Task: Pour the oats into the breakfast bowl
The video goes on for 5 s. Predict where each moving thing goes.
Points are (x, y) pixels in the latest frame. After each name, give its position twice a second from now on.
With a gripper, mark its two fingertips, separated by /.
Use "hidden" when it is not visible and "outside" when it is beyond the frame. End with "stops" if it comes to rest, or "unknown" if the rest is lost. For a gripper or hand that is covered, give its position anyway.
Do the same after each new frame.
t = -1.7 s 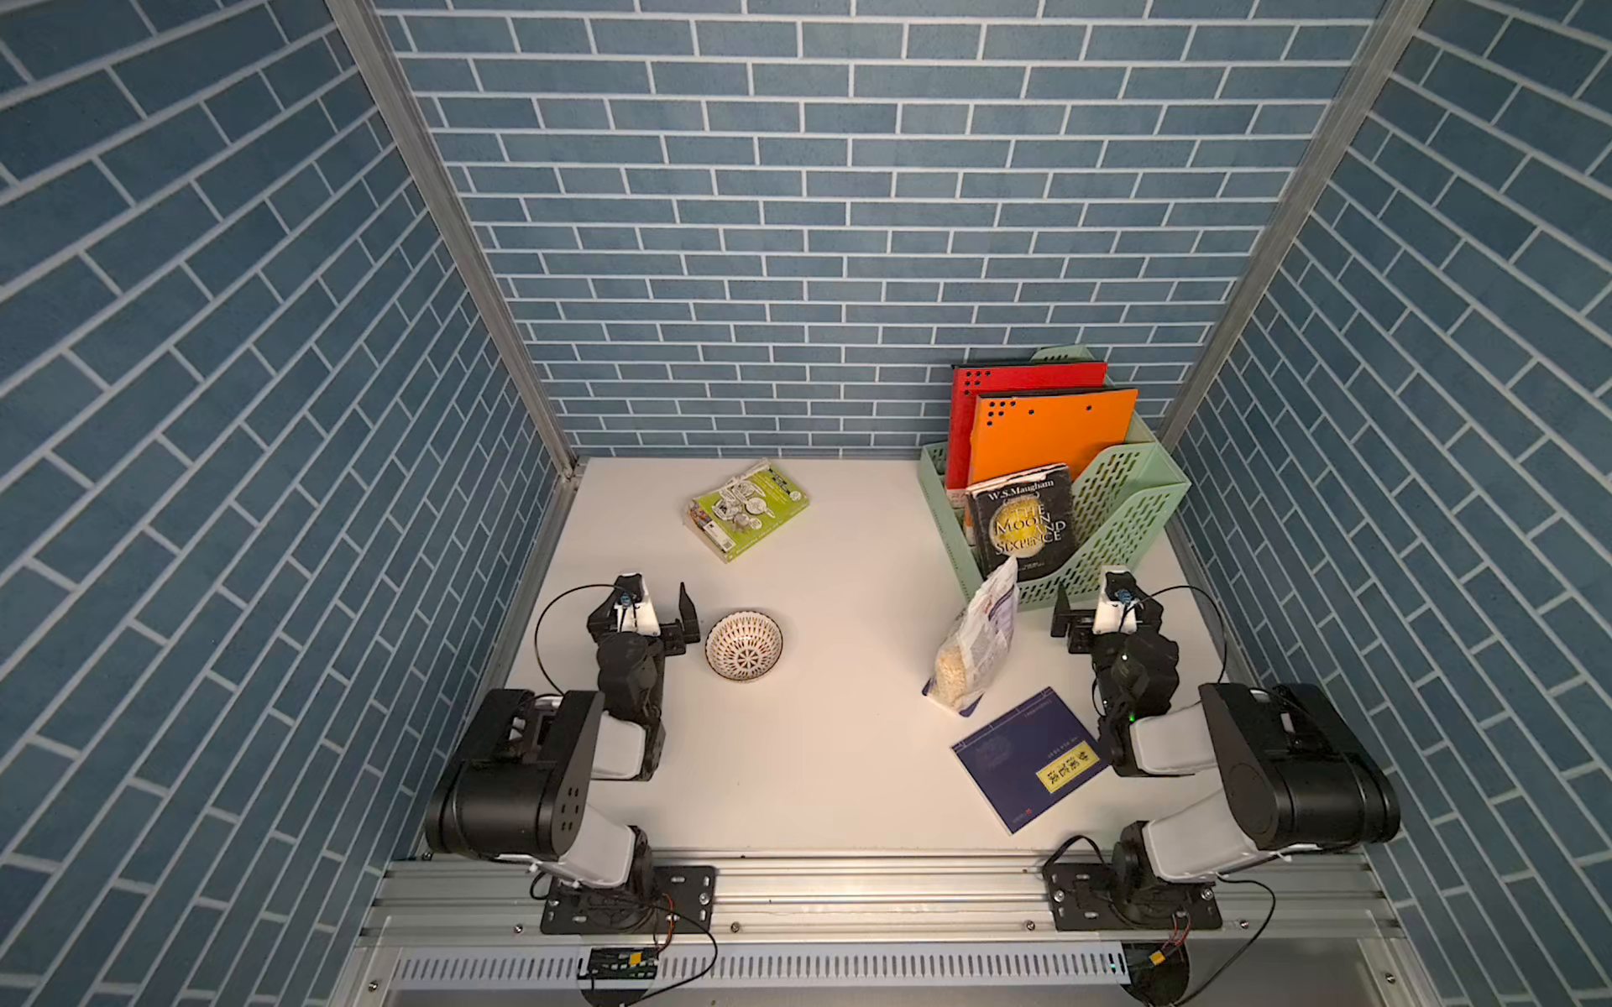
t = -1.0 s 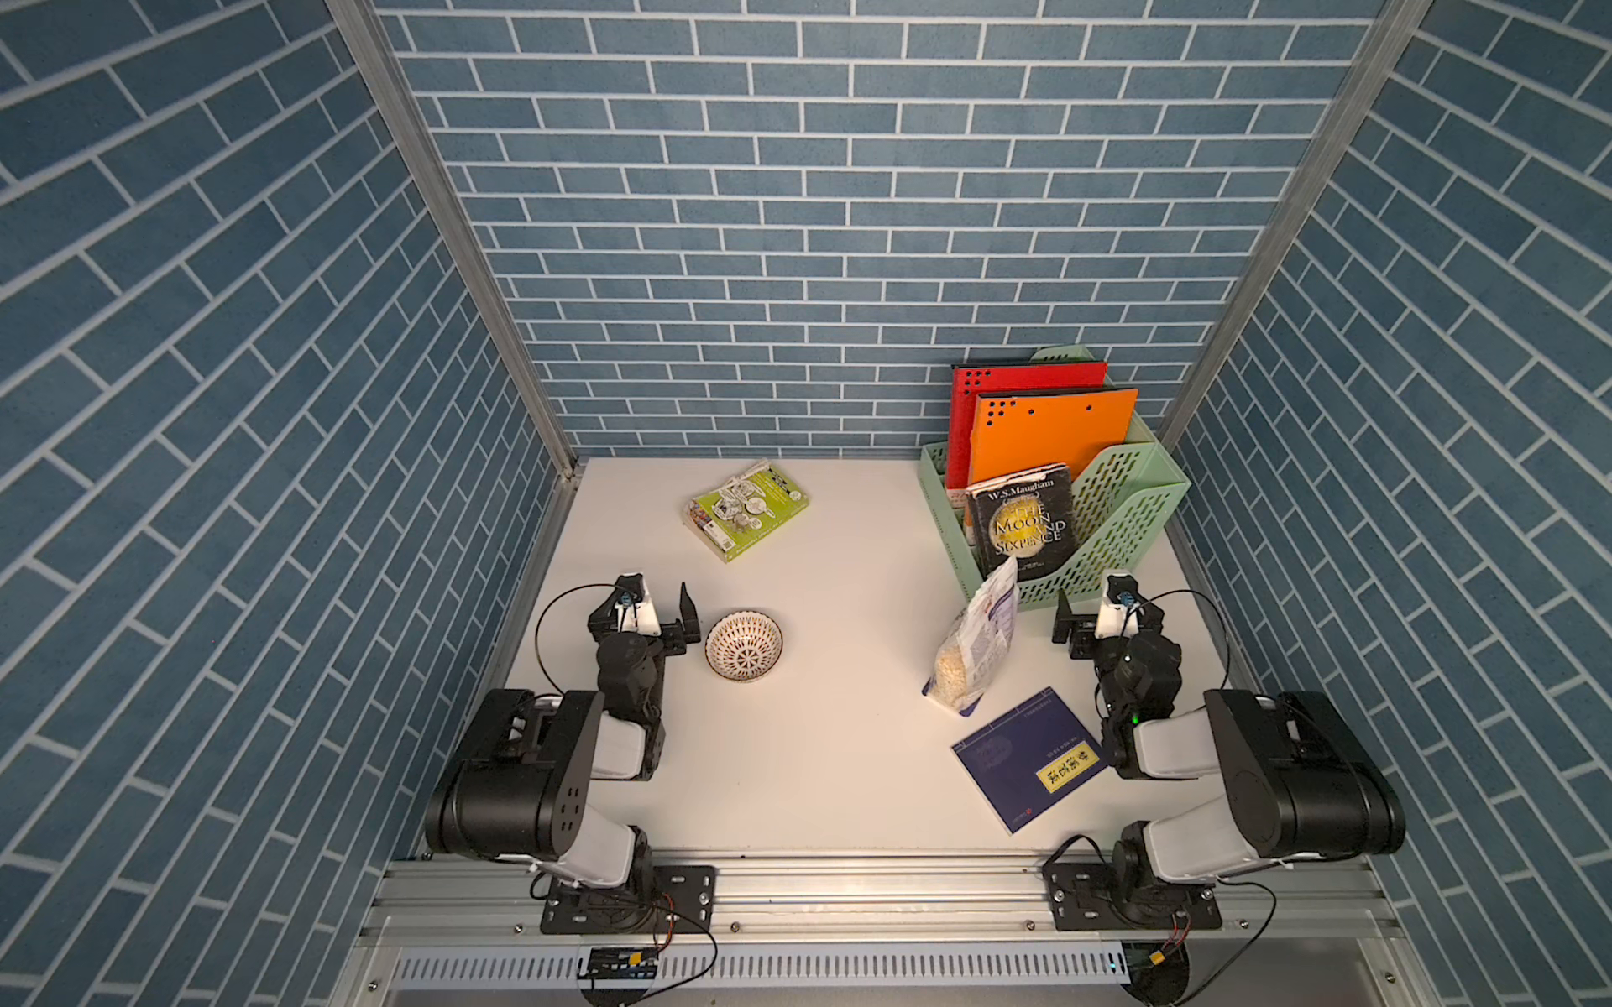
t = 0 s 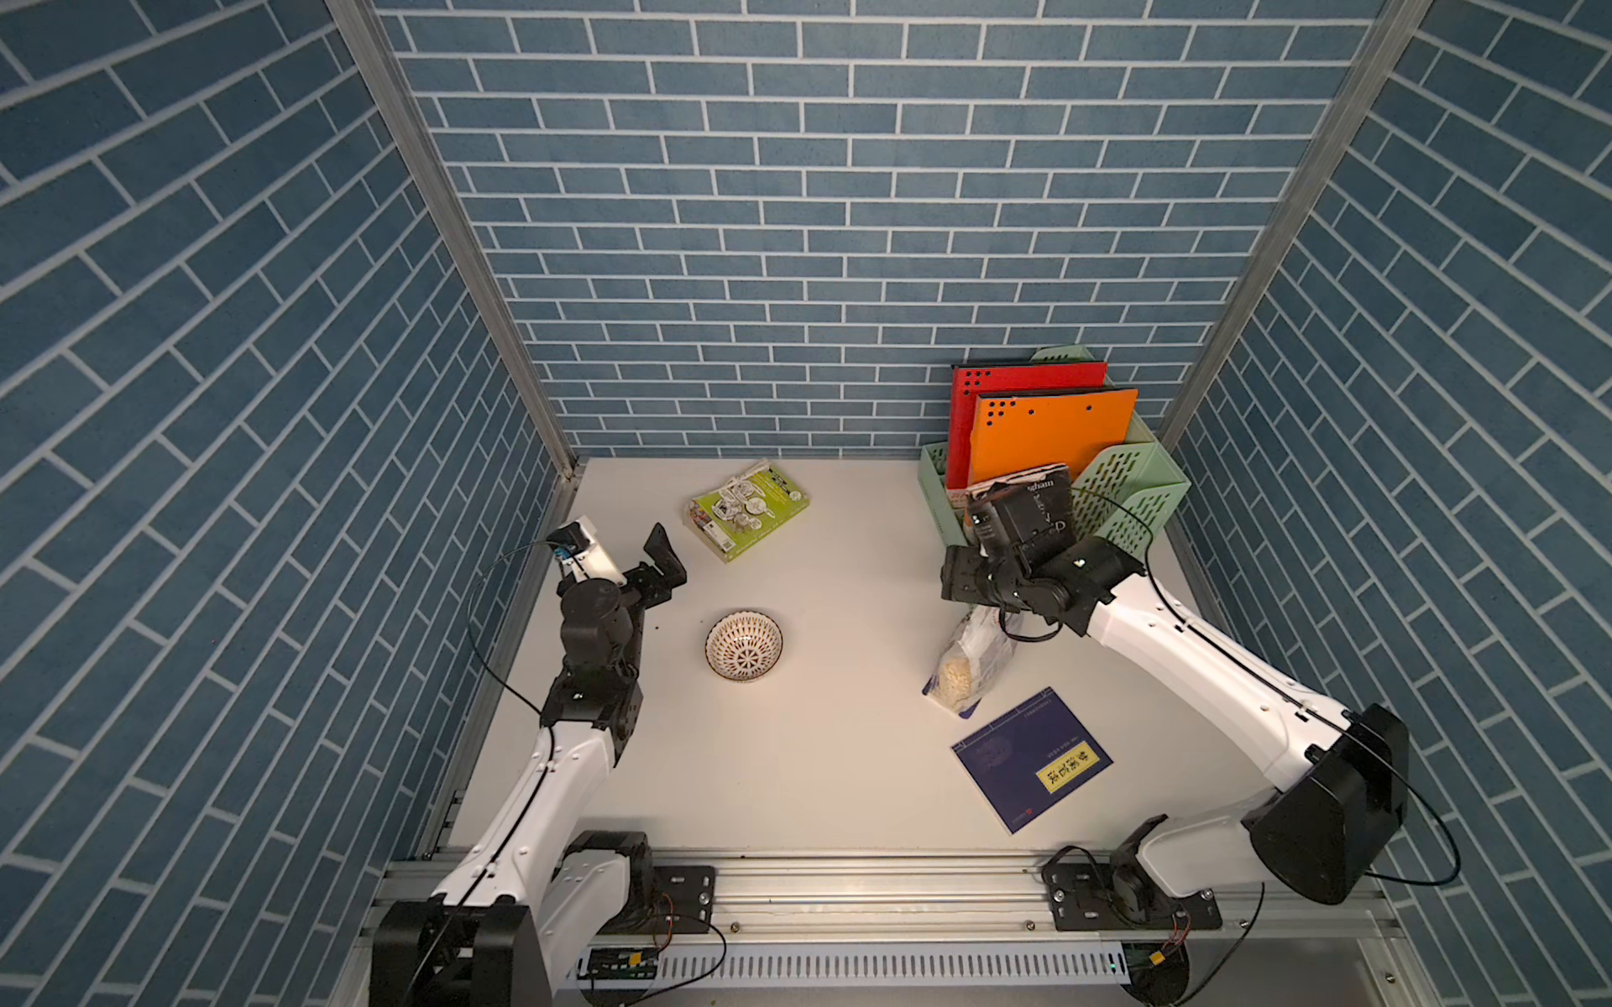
white and blue oats bag: (972, 639) (969, 641) (955, 642) (908, 622) (858, 590) stops
robot's left gripper: (599, 552)/(661, 527) (608, 557)/(669, 533) (614, 562)/(674, 540) (613, 545)/(674, 522) (630, 536)/(690, 517) (748, 501)/(791, 493) (842, 535)/(864, 531) (845, 517)/(857, 515) stops
robot's right gripper: (945, 571)/(991, 578) (958, 563)/(1014, 567) (963, 601)/(990, 602) (903, 571)/(904, 571) (864, 535)/(867, 534) (925, 496)/(951, 497) (933, 524)/(958, 526) (929, 522)/(951, 526) (926, 522)/(948, 526) (905, 531)/(926, 534) (861, 536)/(886, 537)

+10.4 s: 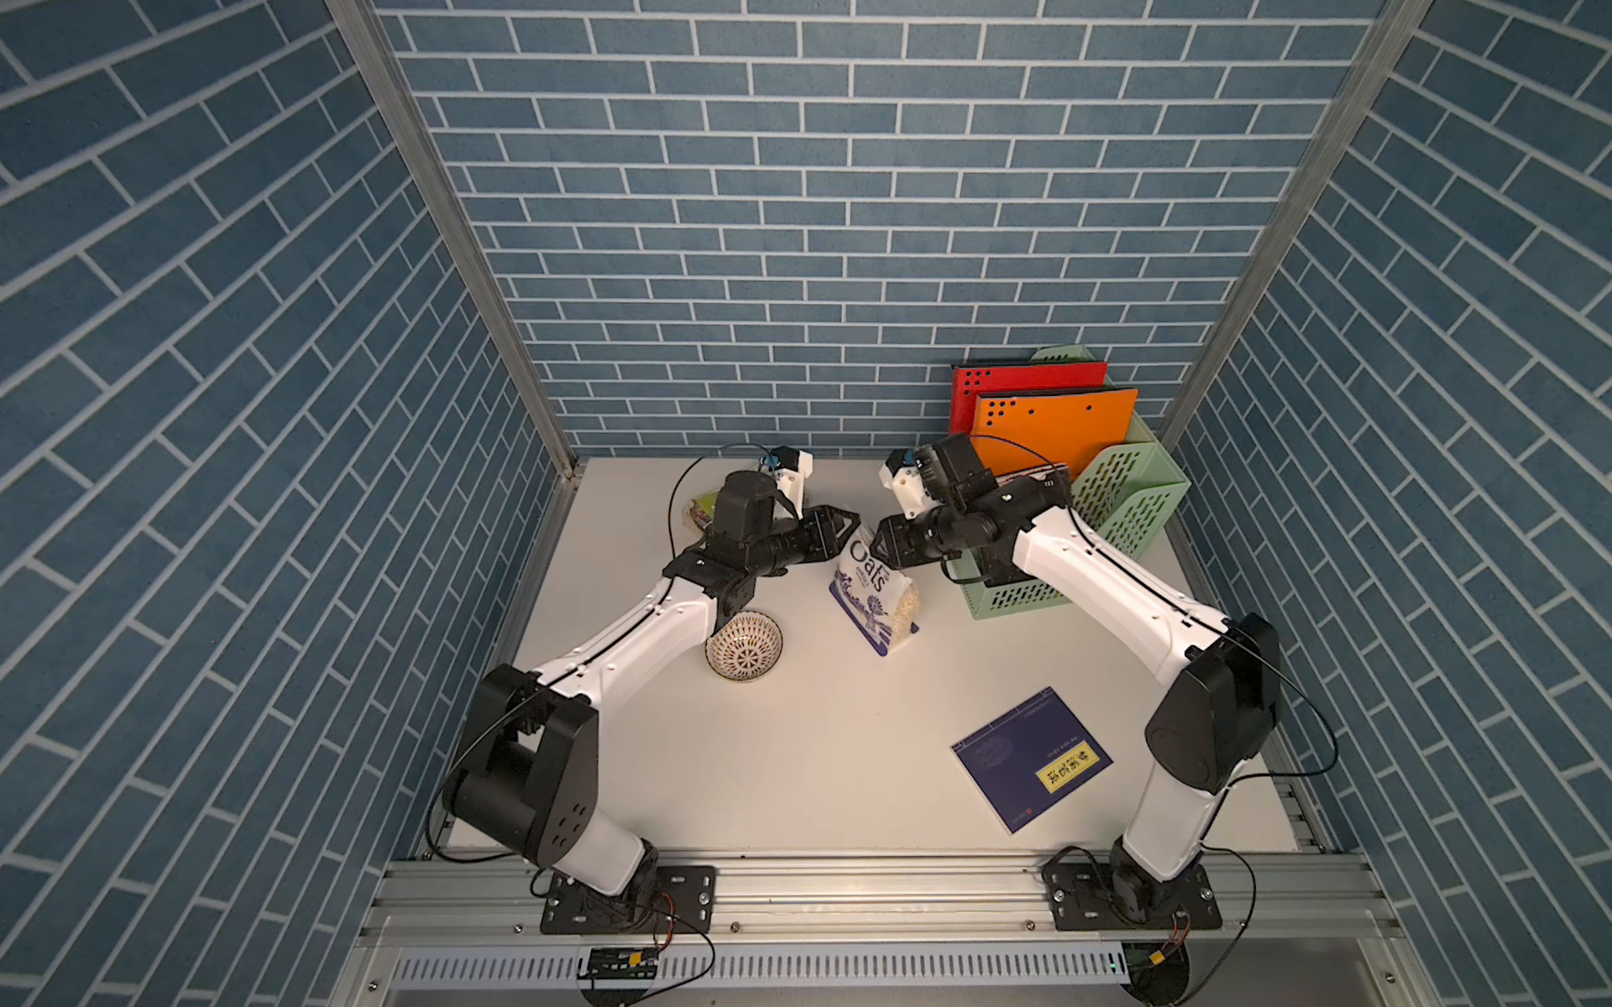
robot's left gripper: (843, 521)/(858, 518) (844, 540)/(860, 537) (856, 542)/(869, 539) (864, 542)/(864, 542) (864, 542)/(865, 542) (864, 542)/(865, 542) (864, 542)/(865, 542) (858, 540)/(874, 536) (867, 529)/(884, 523) stops

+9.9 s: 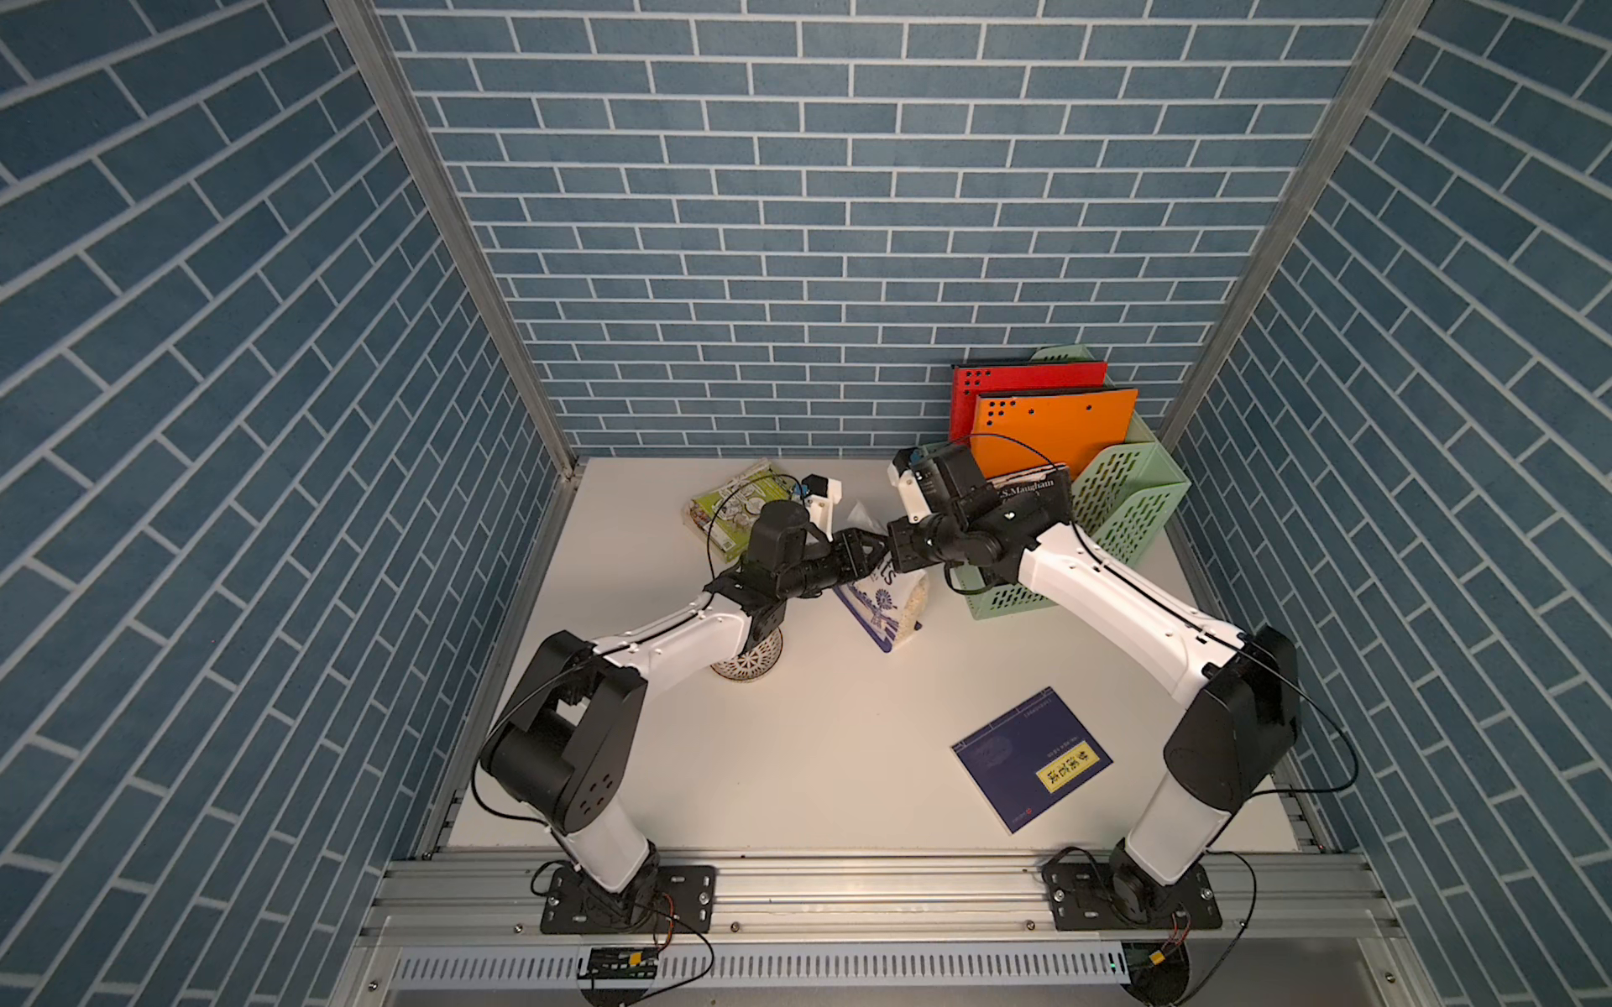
white and blue oats bag: (882, 584) (882, 584) (879, 582) (865, 586) (852, 591) (845, 595) (848, 597) (844, 597) stops
robot's left gripper: (882, 545)/(891, 542) (886, 540)/(887, 540) (875, 545)/(876, 545) (863, 550)/(863, 550) (856, 557)/(857, 557) (832, 574)/(833, 574) stops
robot's right gripper: (893, 542)/(894, 542) (897, 538)/(898, 538) (918, 525)/(919, 525) (883, 529)/(914, 519) (883, 531)/(884, 531) (868, 529)/(881, 524) (897, 577)/(944, 551) (864, 635)/(910, 595) (852, 641)/(896, 601) (831, 625)/(868, 591) (838, 614)/(854, 599)

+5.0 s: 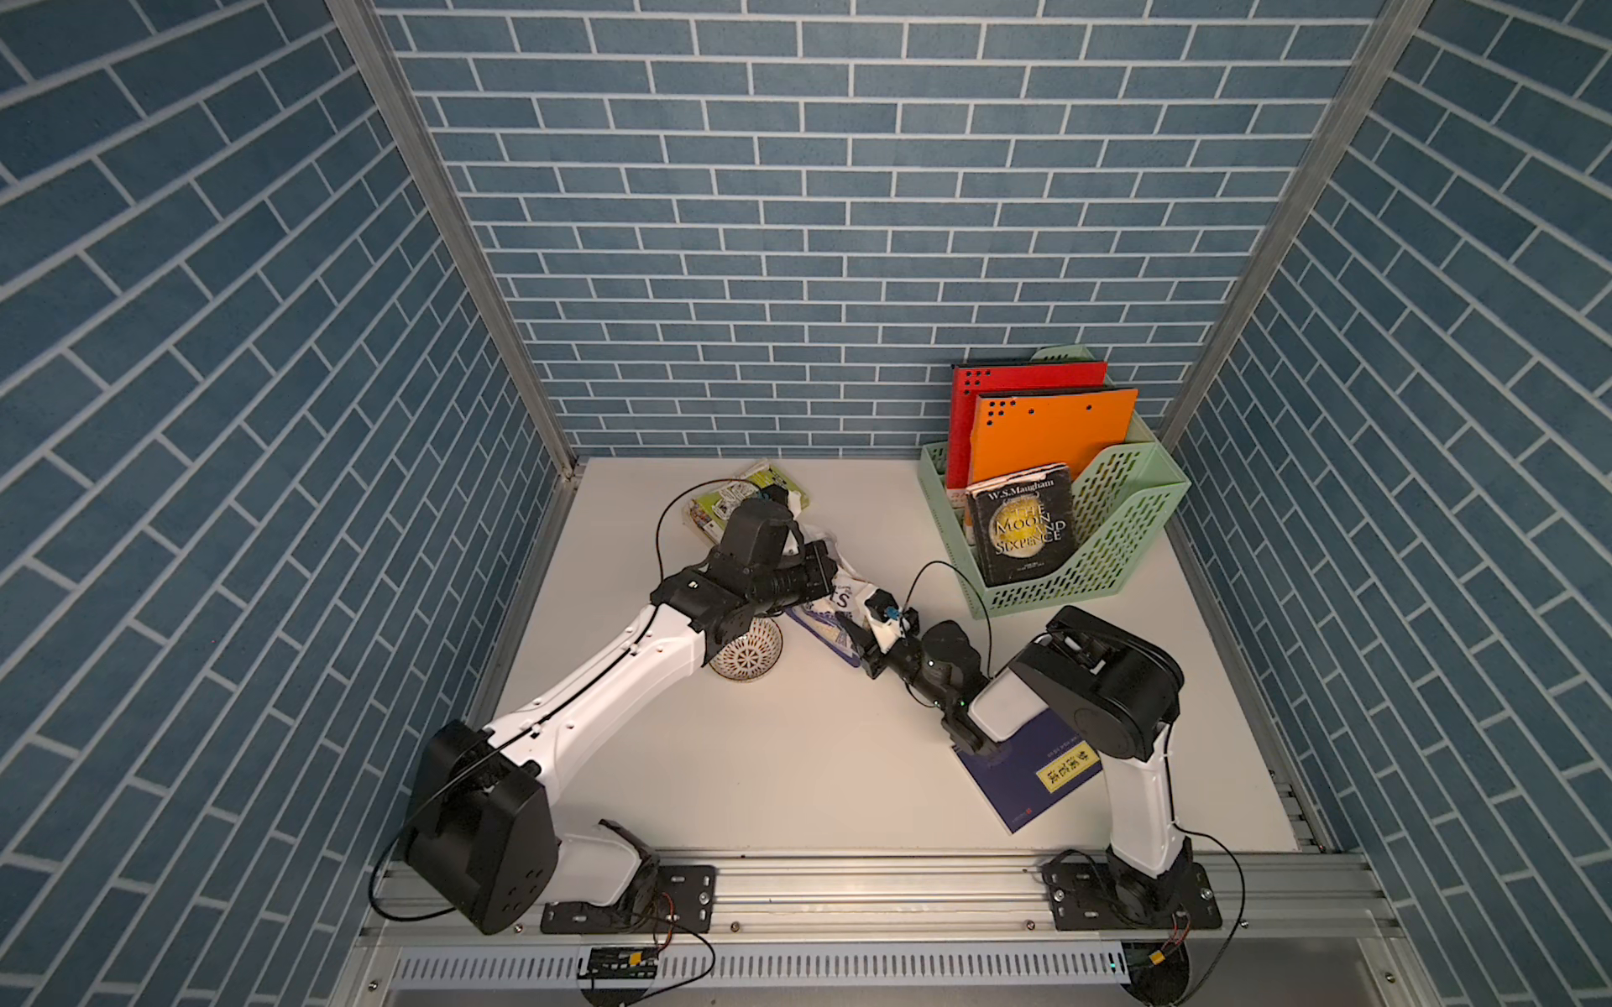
robot's left gripper: (835, 566)/(836, 566) (826, 573)/(828, 572) (798, 552)/(826, 545) (742, 551)/(774, 539) (804, 542)/(844, 527) (819, 547)/(848, 536) (832, 545)/(836, 544) (830, 548)/(831, 548) (824, 559)/(825, 559) stops
robot's right gripper: (838, 614)/(854, 599) (842, 614)/(857, 598) (849, 614)/(864, 599) (847, 632)/(879, 599) (858, 630)/(897, 592) (864, 635)/(903, 594) (853, 570)/(890, 530) (843, 539)/(878, 514) (879, 527)/(880, 527) (874, 523)/(875, 522) (899, 534)/(938, 510)

